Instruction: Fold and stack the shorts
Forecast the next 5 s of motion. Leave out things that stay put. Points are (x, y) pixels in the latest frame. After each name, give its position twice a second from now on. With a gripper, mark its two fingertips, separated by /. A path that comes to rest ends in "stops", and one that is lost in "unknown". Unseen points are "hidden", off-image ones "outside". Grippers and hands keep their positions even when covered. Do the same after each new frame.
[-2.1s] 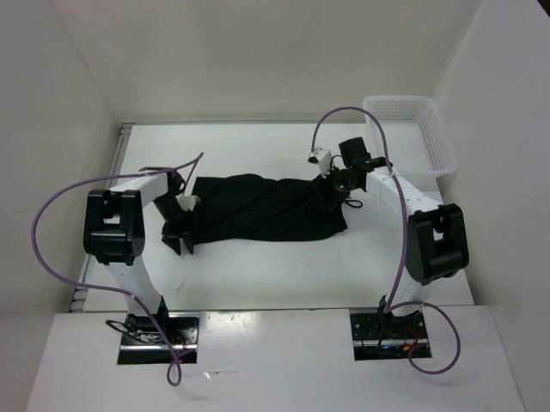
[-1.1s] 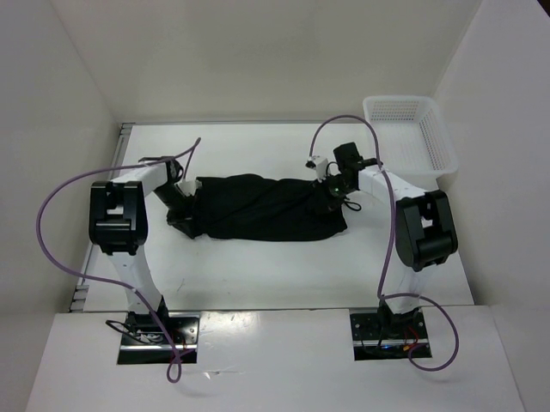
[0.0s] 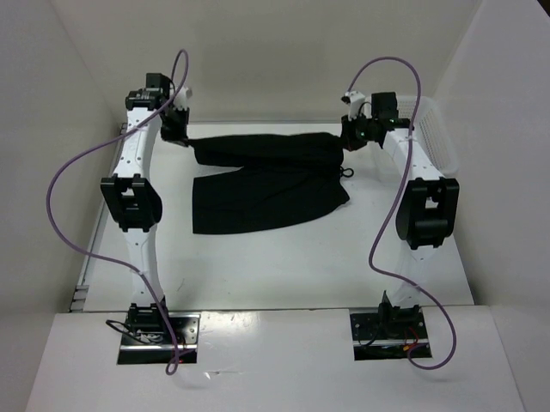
black shorts: (266, 181) (266, 193) (269, 197) (270, 200) stops
robot's left gripper: (188, 146)/(188, 146) (189, 196)/(189, 196) (189, 211)/(189, 211) (183, 216)/(183, 216) (189, 230)/(189, 230) (175, 203)/(184, 202) (201, 176)/(209, 176) (209, 186)/(209, 186) (203, 183)/(203, 183) (195, 166)/(204, 167) (221, 233)/(229, 234)
robot's right gripper: (337, 145)/(337, 145) (337, 175)/(337, 175) (346, 180)/(346, 180) (349, 187)/(349, 187) (348, 212)/(348, 211) (353, 202)/(363, 185) (314, 199)/(317, 187) (326, 218)/(326, 218) (328, 218)/(328, 218) (306, 179)/(313, 166) (315, 184)/(315, 184)

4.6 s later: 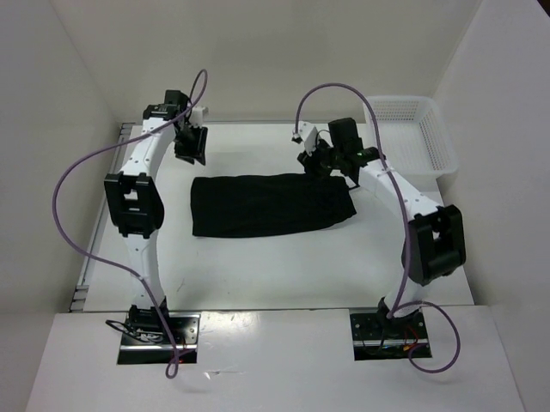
black shorts: (269, 205) (272, 204) (275, 202) (275, 198) (275, 197) (275, 197) (272, 197) (274, 197) (287, 191) (308, 182) (295, 187)
robot's left gripper: (197, 163)/(206, 164) (218, 237)/(225, 239) (204, 251)/(211, 253) (226, 206)/(234, 208) (218, 203)/(227, 204) (216, 203)/(225, 205) (221, 187)/(229, 189) (281, 186)/(290, 190) (287, 179)/(295, 184) (247, 186)/(257, 190) (248, 184)/(254, 185)
robot's right gripper: (305, 172)/(311, 163) (315, 183)/(315, 183) (321, 167)/(321, 167) (307, 147)/(323, 139) (331, 172)/(351, 170) (335, 193)/(354, 196) (339, 198)/(340, 198) (343, 191)/(345, 191) (358, 175)/(360, 175) (371, 154)/(373, 153) (313, 164)/(315, 163)

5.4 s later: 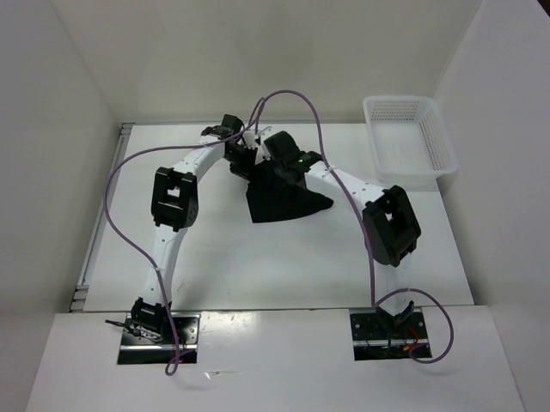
black shorts: (285, 191) (283, 190) (282, 190) (282, 190) (282, 190) (281, 190) (274, 190) (270, 190) stops
robot's left gripper: (256, 182)/(256, 182) (251, 179)/(251, 179) (211, 158)/(220, 158) (263, 182)/(271, 185) (259, 197)/(268, 201) (267, 204)/(267, 204) (247, 193)/(247, 193) (231, 213)/(240, 215) (230, 169)/(242, 170) (241, 183)/(241, 183) (245, 163)/(245, 163)
robot's right gripper: (281, 176)/(282, 175) (254, 191)/(265, 180) (245, 189)/(252, 179) (304, 186)/(313, 178) (315, 192)/(327, 184) (311, 200)/(325, 188) (310, 209)/(324, 196) (309, 211)/(322, 195) (297, 206)/(307, 190) (294, 214)/(298, 201) (297, 215)/(298, 212)

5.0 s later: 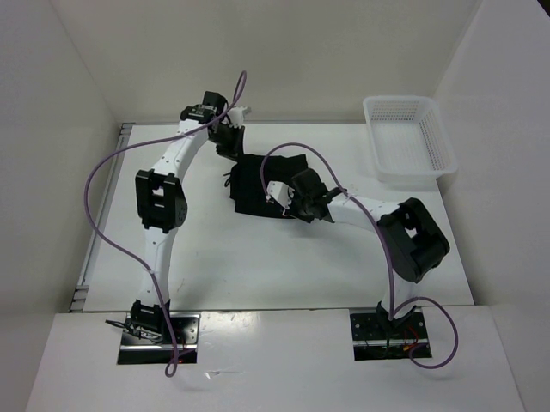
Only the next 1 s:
robot's left gripper: (245, 163)/(245, 163) (233, 171)/(243, 173) (213, 143)/(235, 147)
robot's right gripper: (297, 215)/(298, 212) (293, 216)/(298, 203) (353, 138)/(379, 126)

